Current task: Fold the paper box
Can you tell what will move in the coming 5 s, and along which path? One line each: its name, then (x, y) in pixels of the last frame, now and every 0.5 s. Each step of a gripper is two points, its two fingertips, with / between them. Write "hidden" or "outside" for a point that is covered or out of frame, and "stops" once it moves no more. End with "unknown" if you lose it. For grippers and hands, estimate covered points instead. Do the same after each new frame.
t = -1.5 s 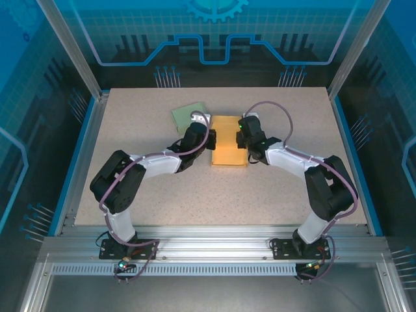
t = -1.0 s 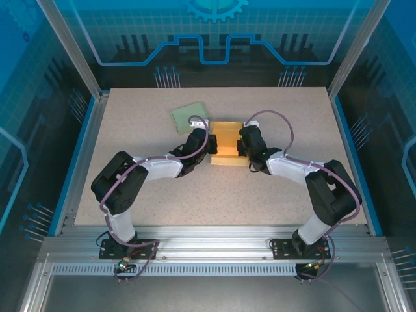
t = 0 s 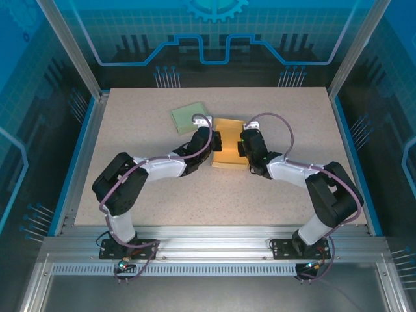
yellow paper box: (230, 144) (232, 145) (233, 147) (235, 151) (237, 157) (239, 161) (239, 167) (240, 170) stops
robot's left gripper: (217, 133)/(217, 133) (218, 131)/(218, 131) (220, 139)/(220, 139) (221, 144)/(222, 144) (223, 152)/(223, 152) (225, 155)/(225, 155) (225, 163)/(225, 163) (226, 176)/(226, 176) (222, 178)/(230, 183) (208, 181)/(224, 190) (190, 166)/(210, 176)
robot's right gripper: (246, 139)/(248, 139) (246, 137)/(248, 137) (248, 139)/(250, 139) (252, 145)/(253, 145) (255, 153)/(255, 153) (256, 156)/(256, 156) (256, 159)/(257, 159) (255, 170)/(256, 169) (253, 175)/(258, 174) (252, 179)/(264, 177) (244, 177)/(268, 174)

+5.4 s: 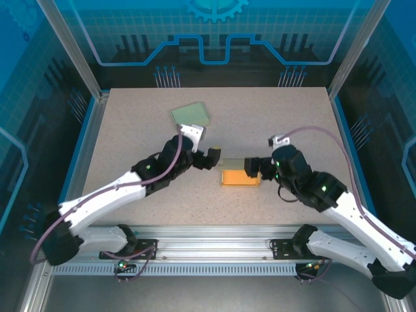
yellow paper box: (240, 172) (240, 172) (242, 177) (242, 177) (242, 177) (241, 175) (239, 173) (238, 170) (236, 167) (239, 163) (243, 162)
robot's left gripper: (193, 140)/(216, 149) (210, 149)/(231, 157) (205, 170)/(221, 175) (206, 168)/(221, 172) (215, 160)/(229, 163) (216, 166)/(226, 167) (220, 164)/(223, 164) (219, 161)/(219, 161) (214, 163)/(218, 162) (206, 158)/(216, 166) (223, 162)/(232, 185)
robot's right gripper: (249, 160)/(275, 157) (254, 161)/(277, 164) (254, 179)/(274, 181) (251, 173)/(273, 176) (258, 161)/(278, 167) (256, 170)/(274, 178) (248, 171)/(261, 181) (244, 166)/(255, 174) (242, 164)/(248, 169) (247, 160)/(251, 165) (252, 160)/(255, 166)

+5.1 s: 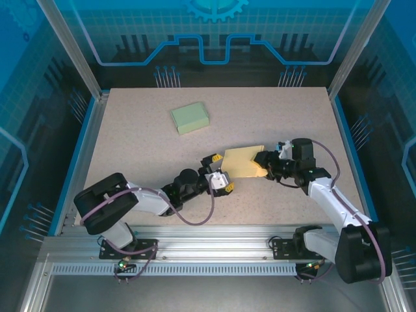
yellow paper box: (244, 162) (244, 161) (239, 165) (226, 177) (224, 177) (222, 177) (220, 176) stops
robot's left gripper: (222, 159)/(232, 181) (226, 160)/(231, 171) (220, 166)/(223, 174) (206, 177)/(208, 187) (204, 180)/(205, 188) (204, 178)/(205, 186) stops
robot's right gripper: (252, 160)/(255, 166) (252, 159)/(255, 166) (249, 159)/(254, 169) (258, 150)/(271, 165) (252, 160)/(273, 161) (245, 162)/(254, 159) (238, 167)/(245, 163) (237, 166)/(243, 164) (238, 164)/(239, 164) (236, 163)/(236, 163) (235, 162)/(236, 162)

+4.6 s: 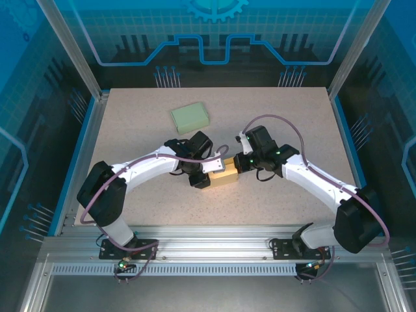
robot's left gripper: (204, 176)/(206, 184) (204, 176)/(206, 184) (204, 175)/(207, 183) (202, 172)/(206, 184) (198, 155)/(207, 176) (188, 162)/(196, 171) (191, 165)/(194, 168) (188, 163)/(197, 172) (187, 160)/(196, 168) (190, 164)/(198, 172) (195, 169)/(196, 170)

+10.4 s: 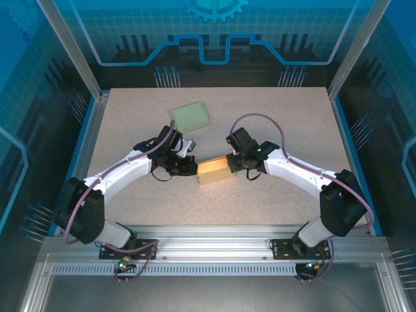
robot's left gripper: (196, 172)/(197, 172) (189, 170)/(198, 170) (189, 159)/(202, 178) (203, 155)/(210, 177) (208, 163)/(210, 171) (210, 163)/(211, 167) (212, 163)/(212, 166) (207, 155)/(212, 166) (197, 136)/(208, 151) (201, 151)/(210, 166) (206, 159)/(209, 166)
robot's right gripper: (233, 162)/(235, 161) (233, 161)/(234, 161) (233, 161)/(234, 161) (232, 161)/(234, 161) (232, 161)/(234, 161) (227, 162)/(238, 159) (229, 155)/(240, 154) (227, 153)/(232, 153) stops

